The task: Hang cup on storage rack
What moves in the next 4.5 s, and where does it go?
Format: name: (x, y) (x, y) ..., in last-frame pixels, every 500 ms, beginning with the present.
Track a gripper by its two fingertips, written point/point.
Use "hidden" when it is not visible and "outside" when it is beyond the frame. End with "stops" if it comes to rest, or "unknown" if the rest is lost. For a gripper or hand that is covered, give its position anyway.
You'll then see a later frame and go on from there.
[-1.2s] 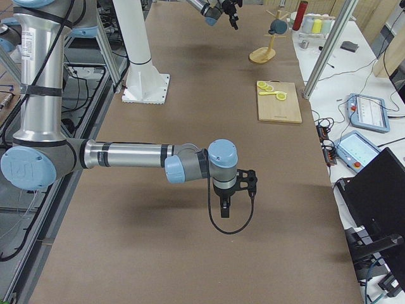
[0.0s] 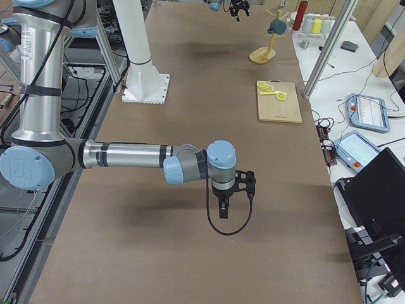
robot's left gripper: (248, 18)/(239, 23) (250, 12)/(242, 18) outside/(236, 5) outside outside stops
robot's right gripper: (225, 194)/(225, 215) (225, 194)/(225, 215) (224, 194)/(224, 216) (221, 197)/(221, 219) (216, 200)/(215, 222) (214, 200)/(212, 221) (203, 205)/(200, 227) (202, 205)/(198, 227) (203, 198)/(201, 220) (203, 197)/(201, 219)

